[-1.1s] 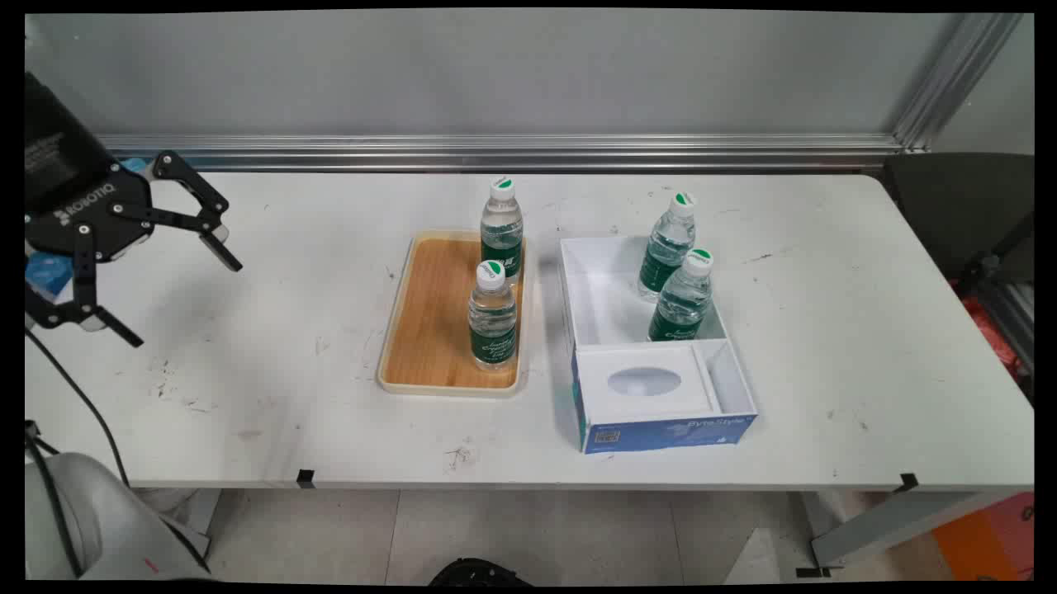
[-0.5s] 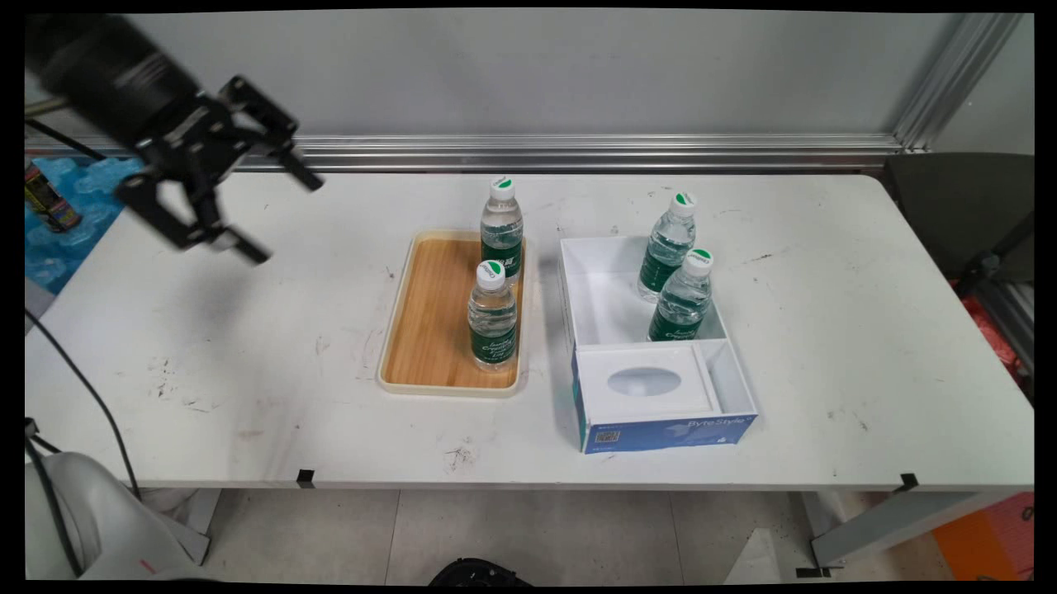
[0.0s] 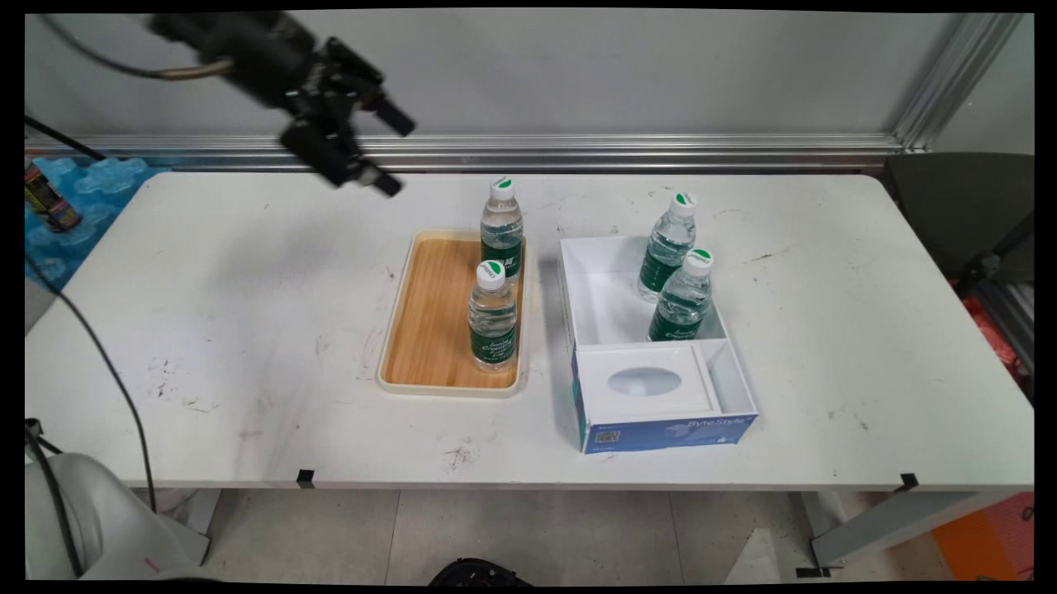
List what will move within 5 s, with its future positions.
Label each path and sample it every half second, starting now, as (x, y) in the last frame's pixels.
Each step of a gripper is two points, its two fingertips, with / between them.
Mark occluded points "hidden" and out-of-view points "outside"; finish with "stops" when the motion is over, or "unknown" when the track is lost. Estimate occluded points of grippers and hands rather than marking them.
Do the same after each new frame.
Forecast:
water bottle with green label: (666, 249) (666, 249) (666, 249) (666, 249) (666, 249) (667, 247) (668, 239) (667, 204) (653, 148) (620, 90) (529, 76)
black two-finger gripper: (396, 190)/(411, 129) (513, 183)/(508, 129) (603, 206)/(588, 155) (656, 235)/(638, 186) (684, 249)/(667, 201) (690, 249)/(678, 213) (696, 243)/(686, 214) (695, 209)/(685, 180) (684, 149)/(674, 123) (653, 82)/(646, 57) (558, 66)/(555, 41)

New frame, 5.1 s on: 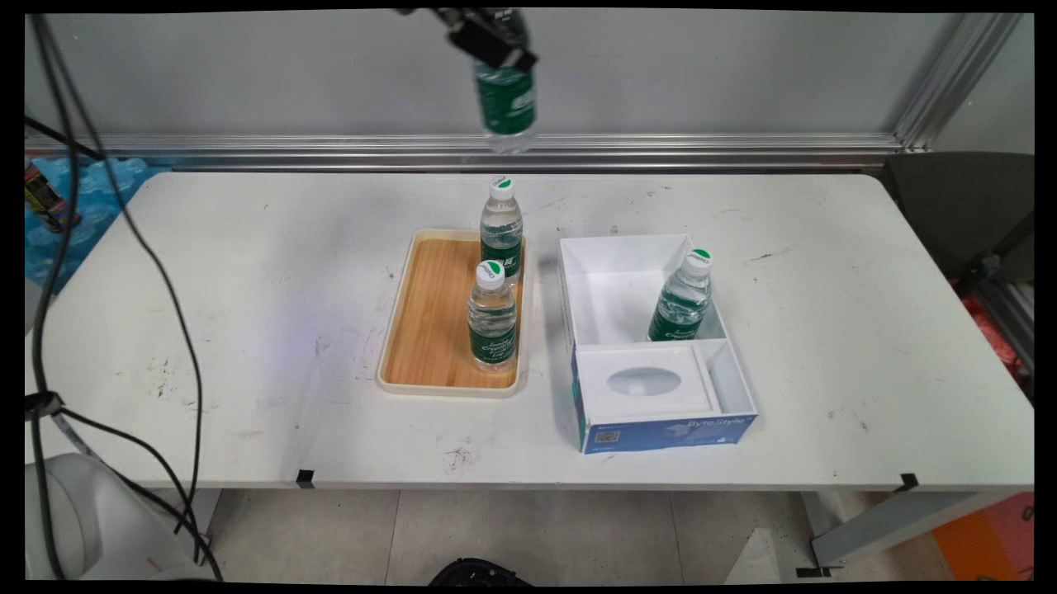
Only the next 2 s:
water bottle with green label: (504, 73) (458, 125) (412, 178) (424, 214) (435, 239)
black two-finger gripper: (532, 63)/(530, 38) (480, 124)/(483, 97) (428, 185)/(436, 155) (437, 223)/(445, 191) (446, 246)/(455, 215)

